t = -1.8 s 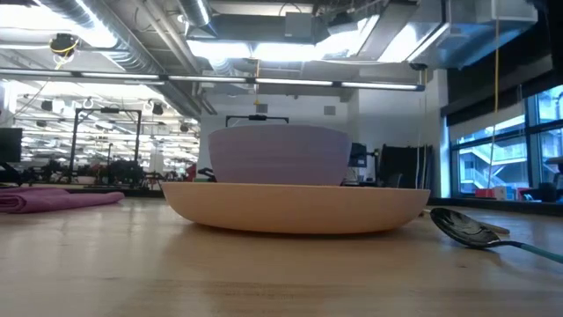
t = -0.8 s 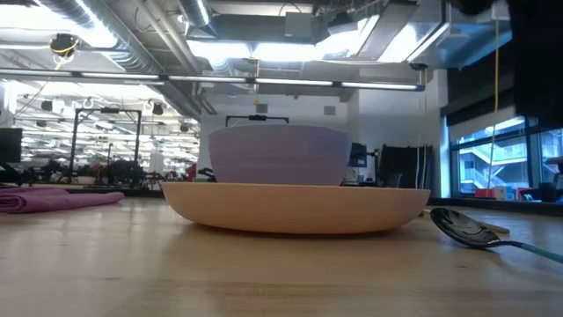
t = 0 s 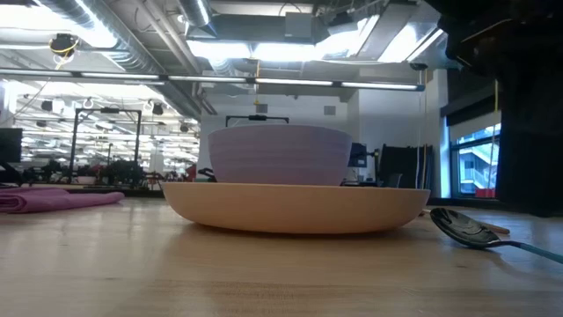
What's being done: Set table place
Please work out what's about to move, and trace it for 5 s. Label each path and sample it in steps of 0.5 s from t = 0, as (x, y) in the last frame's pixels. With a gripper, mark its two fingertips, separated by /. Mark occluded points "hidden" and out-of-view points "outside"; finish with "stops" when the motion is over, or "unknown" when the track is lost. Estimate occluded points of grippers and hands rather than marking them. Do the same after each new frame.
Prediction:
metal spoon with teal handle: (505, 240) (505, 240) (505, 240) (508, 240) (512, 240) (517, 206) (444, 48) (393, 57) (341, 67) (325, 111) (295, 129)
robot's right gripper: (508, 208)/(533, 219) (495, 211)/(516, 220) (480, 206)/(503, 216) (504, 232)/(530, 240) (528, 269)/(552, 275) outside (485, 36)/(486, 37) (389, 85)/(389, 85) (328, 84)/(329, 84) (327, 129)/(327, 129) (288, 142)/(288, 143)

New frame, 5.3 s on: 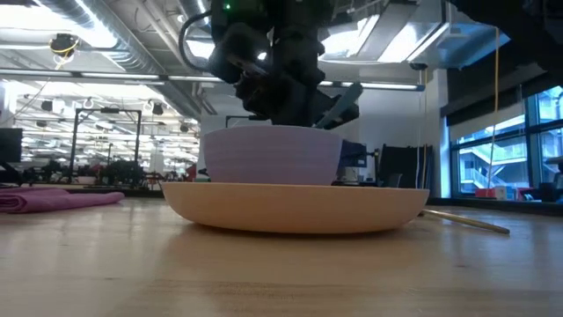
metal spoon with teal handle: (303, 137) (301, 141) (301, 143) (301, 143) (304, 143) (317, 143) (322, 147) (327, 149) (340, 152) stops
lavender plastic bowl: (272, 167) (272, 167) (272, 167) (272, 167) (272, 167) (274, 167) (276, 166) (281, 166) (297, 166) stops
robot's right gripper: (288, 155)/(289, 155) (285, 153)/(291, 156) (274, 129)/(282, 134) (280, 130)/(286, 133) (292, 144)/(292, 144) (318, 141)/(318, 141) (324, 146)/(324, 146) (347, 146)/(348, 147) (367, 144)/(367, 144) (300, 52)/(301, 53) outside

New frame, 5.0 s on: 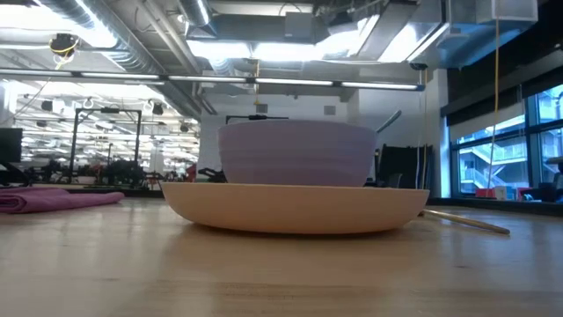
robot's left gripper: outside outside outside outside outside (159, 6)/outside (177, 40)/(173, 35) (176, 78)/(173, 75) (172, 84)/(170, 81) (164, 120)/(161, 118) (163, 101)/(161, 98)
robot's right gripper: outside outside outside outside outside (460, 19)/(459, 20) (441, 62)/(441, 62) (441, 98)/(440, 99) (440, 96)/(440, 97) (441, 104)/(441, 105) (443, 91)/(442, 92)

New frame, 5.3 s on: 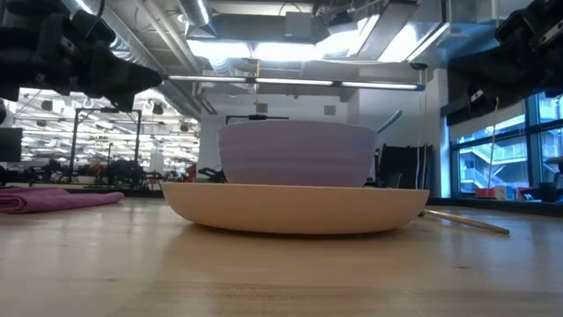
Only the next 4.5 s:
robot's left gripper: (161, 79)/(158, 76) (148, 37)/(145, 33) (147, 30)/(143, 26) (151, 59)/(148, 55) (151, 75)/(148, 72) stops
robot's right gripper: (447, 68)/(446, 68) (451, 54)/(450, 54) (454, 45)/(454, 46) (453, 57)/(453, 57) (452, 73)/(452, 74) stops

